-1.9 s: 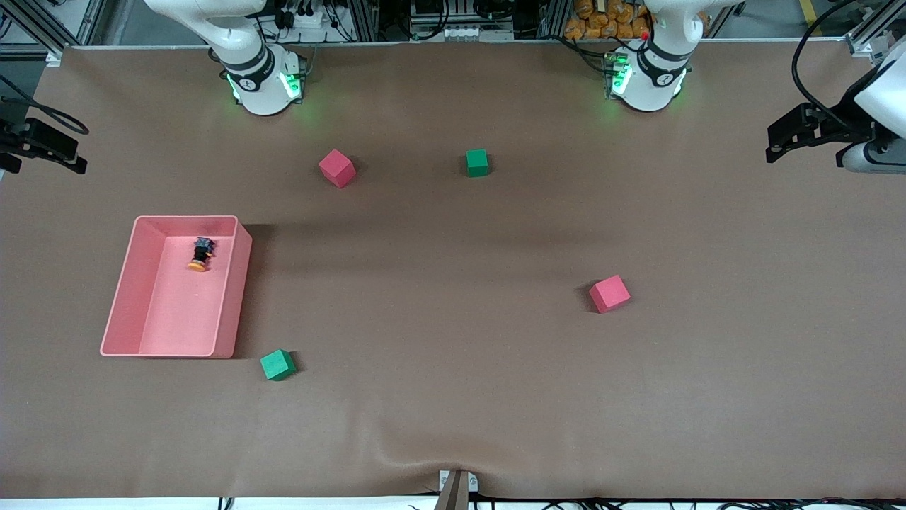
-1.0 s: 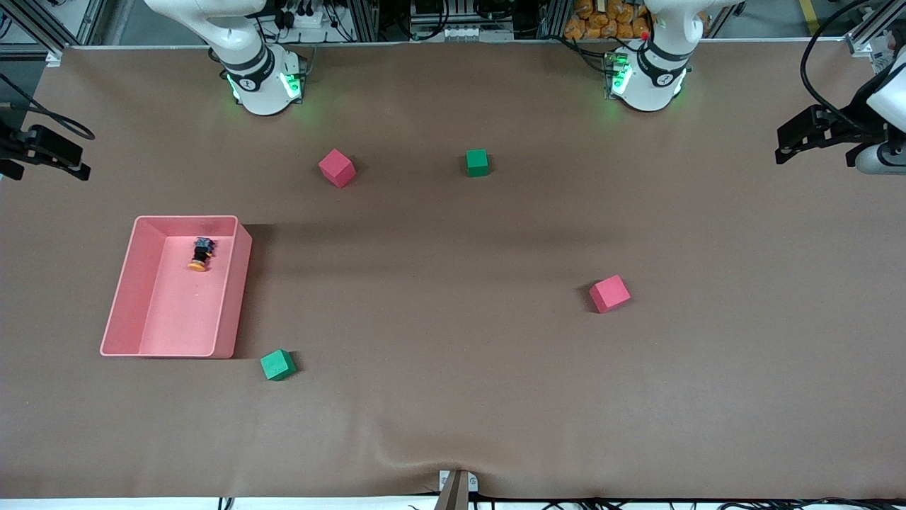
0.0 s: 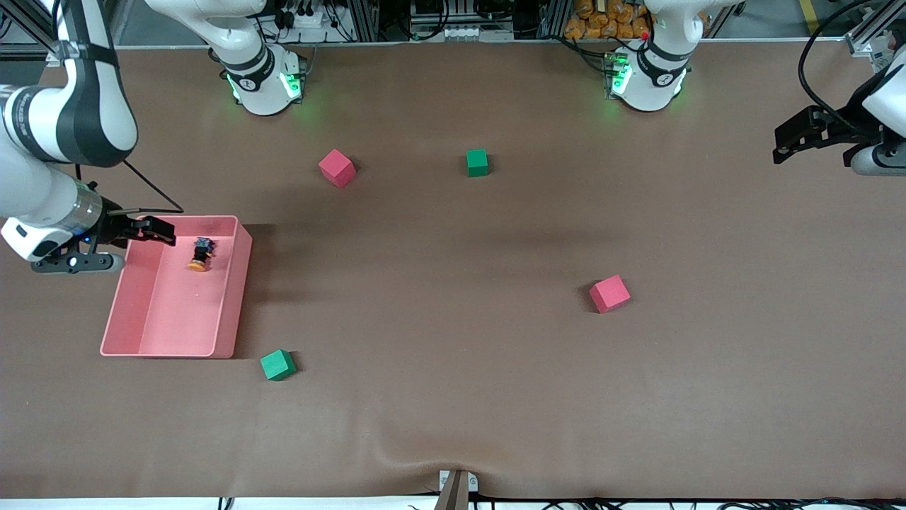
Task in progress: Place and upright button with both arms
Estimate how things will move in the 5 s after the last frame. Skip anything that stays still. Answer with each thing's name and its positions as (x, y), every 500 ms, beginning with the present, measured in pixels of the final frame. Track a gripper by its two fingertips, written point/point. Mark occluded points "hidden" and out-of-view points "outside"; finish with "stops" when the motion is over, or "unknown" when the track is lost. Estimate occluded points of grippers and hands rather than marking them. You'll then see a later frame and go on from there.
robot's left gripper: (778, 159)/(843, 160) (779, 159)/(844, 160) (779, 160)/(844, 161) (774, 164)/(838, 166) (771, 168)/(834, 170) (766, 180)/(829, 184) (752, 189)/(814, 194) (750, 194)/(812, 199) stops
robot's right gripper: (127, 244)/(171, 241) (148, 260)/(189, 255) (155, 258)/(196, 254) (163, 262)/(202, 256) (173, 264)/(212, 255) (182, 262)/(219, 254) (178, 253)/(213, 247) (180, 250)/(216, 244) (189, 244)/(223, 239) (191, 247)/(225, 242) (193, 251)/(226, 247)

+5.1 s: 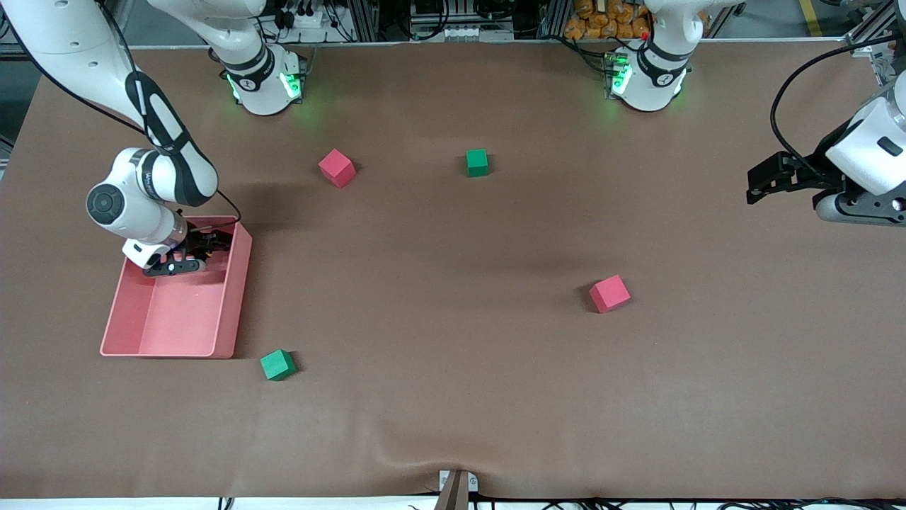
black push button with orange cap: (201, 254) (201, 254) (194, 260) (183, 273) (184, 284) (239, 284) (342, 287) hidden (474, 278) stops
robot's left gripper: (751, 199)/(812, 204) (750, 200)/(812, 205) (750, 199)/(812, 204) (754, 197)/(815, 201) (755, 198)/(816, 202) (754, 207)/(814, 211) (755, 207)/(815, 211) (755, 207)/(816, 211) (756, 206)/(816, 210) (758, 205)/(819, 209) (772, 198)/(835, 201)
robot's right gripper: (193, 251)/(226, 247) (200, 251)/(222, 248) (198, 258)/(215, 256) (181, 274)/(200, 271) (185, 285)/(206, 280) (235, 285)/(256, 275) (338, 285)/(356, 275) (426, 270)/(445, 264) (468, 273)/(486, 269) (464, 281)/(493, 275) (403, 299)/(445, 294)

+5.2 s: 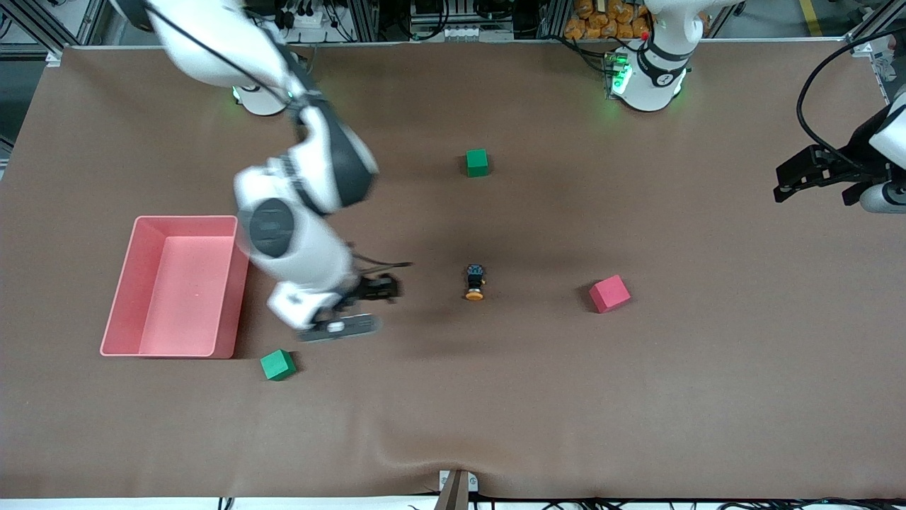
robot's left gripper: (779, 198)/(842, 199) (781, 198)/(845, 200) (765, 208)/(826, 211) (638, 252)/(687, 262) (532, 269)/(574, 281) (486, 275)/(523, 289) (468, 272)/(501, 285) (460, 268)/(490, 276) (463, 269)/(487, 274) stops
robot's right gripper: (345, 306)/(390, 299) (167, 269)/(218, 260) (75, 201)/(130, 195) (63, 172)/(119, 172) (60, 169)/(115, 169) (63, 168)/(117, 168) (65, 168)/(120, 167) (38, 156)/(96, 160) (21, 146)/(83, 153) stops

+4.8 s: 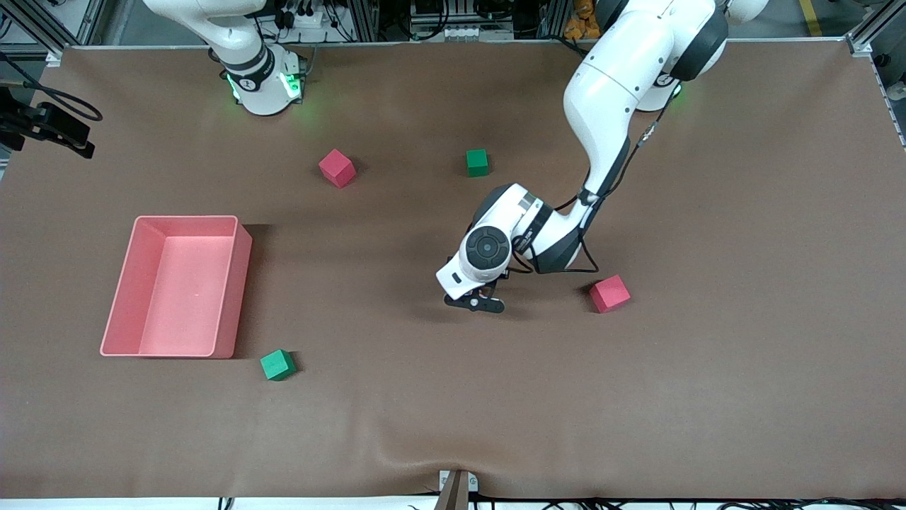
black push button with orange cap: hidden hidden (474, 286) (467, 287) (459, 288) (456, 289) stops
robot's left gripper: (466, 271)/(482, 273) (459, 277)/(475, 276) (452, 276)/(468, 271) (446, 277)/(461, 269) (444, 285)/(459, 278) (441, 294)/(456, 288) (448, 301)/(463, 295) (427, 288)/(461, 277) (407, 263)/(441, 248) (402, 236)/(439, 214) (482, 255)/(520, 224)
robot's right gripper: (25, 146)/(90, 153) (29, 153)/(93, 160) (36, 177)/(97, 184) stops

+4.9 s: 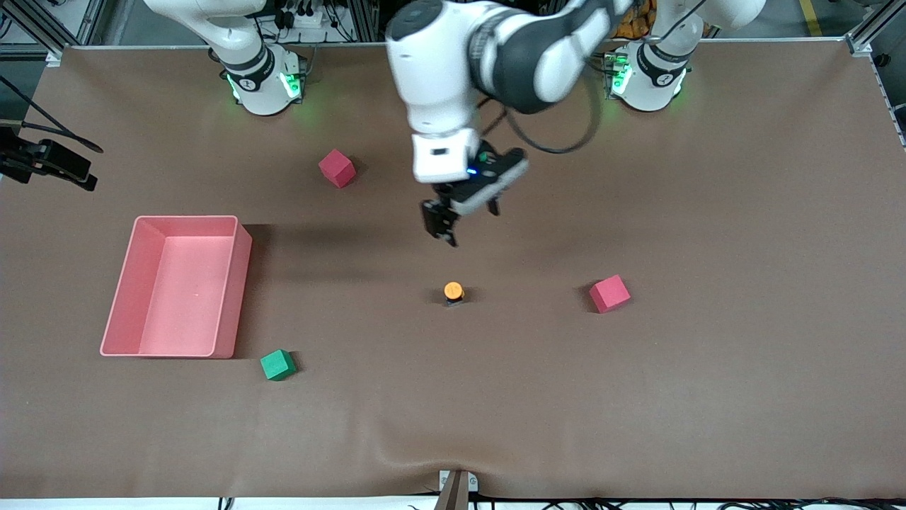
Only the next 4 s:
robot's left gripper: (455, 244)/(493, 215) (545, 291)/(580, 256) (607, 311)/(647, 278) (655, 303)/(702, 277) (720, 266)/(775, 252) (777, 185)/(841, 182) (783, 172)/(847, 174) (795, 165)/(860, 166) (791, 147)/(853, 148)

